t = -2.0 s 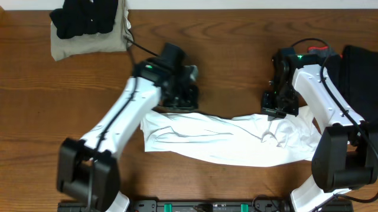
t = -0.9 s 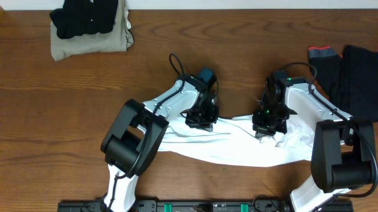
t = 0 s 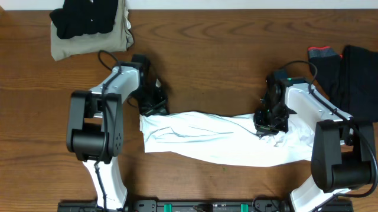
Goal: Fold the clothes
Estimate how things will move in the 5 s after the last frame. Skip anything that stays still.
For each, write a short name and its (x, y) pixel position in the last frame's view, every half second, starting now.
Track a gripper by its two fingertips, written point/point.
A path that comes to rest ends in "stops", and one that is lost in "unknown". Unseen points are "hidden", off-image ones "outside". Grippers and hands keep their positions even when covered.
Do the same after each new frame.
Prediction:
white garment: (241, 139) (241, 140) (241, 140) (241, 140) (234, 137) (207, 136) (187, 137) (182, 137) stops
robot's left gripper: (167, 114)/(167, 114) (161, 118)/(162, 118) (171, 123)/(171, 123) (173, 136)/(174, 136) (162, 131)/(163, 131) (127, 125)/(127, 125) (107, 130)/(107, 129) (90, 123)/(91, 121) (87, 131)/(92, 118) stops
robot's right gripper: (258, 134)/(261, 135) (258, 133)/(261, 133) (257, 131)/(261, 132) (257, 132)/(261, 132) (260, 129)/(264, 130) (256, 124)/(261, 125) (252, 113)/(257, 114) (236, 104)/(245, 105) (219, 120)/(229, 118) (210, 138)/(216, 135) (214, 143)/(217, 141)

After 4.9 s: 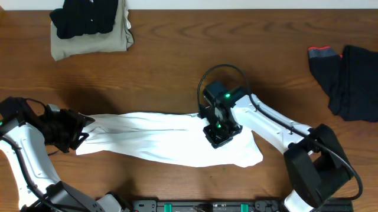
robot's left gripper: (88, 133)/(94, 120) (88, 132)/(94, 119) (88, 132)/(93, 119) (88, 132)/(93, 119) (88, 132)/(93, 119) (88, 132)/(93, 119) (95, 125)/(95, 124) (154, 117)/(155, 117) (199, 130)/(200, 130) (207, 135)/(207, 135) (205, 140)/(205, 140)
robot's right gripper: (213, 145)/(214, 145) (217, 136)/(222, 132) (204, 144)/(220, 127) (208, 138)/(216, 129) (212, 139)/(212, 139) (215, 152)/(220, 147) (216, 139)/(223, 136) (228, 130)/(228, 130) (233, 135)/(233, 135) (231, 139)/(231, 139) (235, 143)/(236, 143)

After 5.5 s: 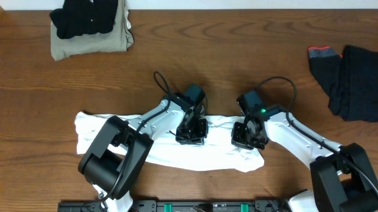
robot's right gripper: (237, 145)/(238, 145) (249, 142)/(249, 142) (258, 140)/(259, 140) (250, 136)/(262, 141) (251, 139)/(261, 143) (256, 143)/(256, 143) (260, 143)/(260, 143) (260, 135)/(267, 139) (251, 135)/(260, 138) (245, 137)/(255, 140) (250, 139)/(250, 139)

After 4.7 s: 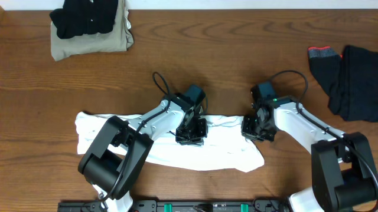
white garment: (178, 141) (181, 140) (184, 139) (184, 139) (184, 139) (184, 140) (204, 132) (235, 128) stops
robot's left gripper: (202, 143)/(203, 143) (203, 142)/(204, 142) (204, 140)/(206, 140) (204, 123)/(215, 123) (151, 115)/(165, 110) (135, 118)/(157, 108) (132, 119)/(156, 107) (129, 119)/(154, 108) (114, 128)/(137, 114) (129, 143)/(148, 129) (133, 143)/(151, 130)
robot's right gripper: (247, 137)/(247, 138) (258, 141)/(258, 141) (262, 133)/(271, 137) (282, 115)/(289, 118) (238, 123)/(238, 123) (234, 147)/(234, 147) (253, 134)/(254, 134) (284, 118)/(288, 120) (278, 110)/(307, 121) (263, 109)/(292, 117) (249, 108)/(276, 115)

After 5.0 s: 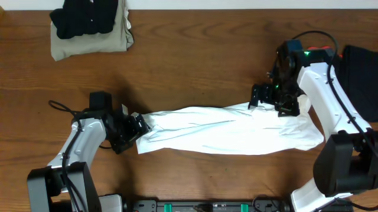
white garment: (235, 128) (236, 128) (236, 128) (229, 129) (224, 130) (229, 130) (234, 131) stops
robot's left gripper: (133, 143)/(151, 130) (138, 140)/(155, 128) (148, 136)/(149, 136) (138, 139)/(138, 139) (128, 132)/(129, 132) (149, 134)/(150, 133) (165, 141)/(166, 141) (171, 143)/(180, 144) (190, 139)/(201, 141) (142, 129)/(172, 127) (96, 139)/(122, 119)
robot's right gripper: (249, 108)/(276, 115) (244, 109)/(271, 116) (243, 109)/(271, 116) (241, 111)/(269, 116) (240, 109)/(268, 114) (235, 112)/(263, 116) (234, 112)/(262, 116) (234, 112)/(262, 116) (234, 112)/(262, 116) (230, 112)/(257, 115) (185, 131)/(210, 123)

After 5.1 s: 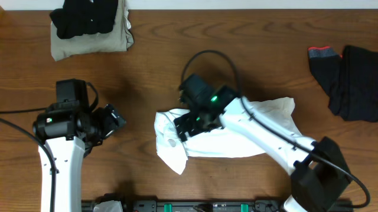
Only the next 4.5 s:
robot's right gripper: (178, 135)/(203, 125) (161, 145)/(185, 128) (164, 145)/(184, 130) (174, 134)/(181, 129) (185, 122)/(186, 122) (199, 117)/(210, 113) (188, 127)/(204, 120) (175, 175)/(193, 157) (159, 174)/(182, 168) (161, 168)/(186, 171)

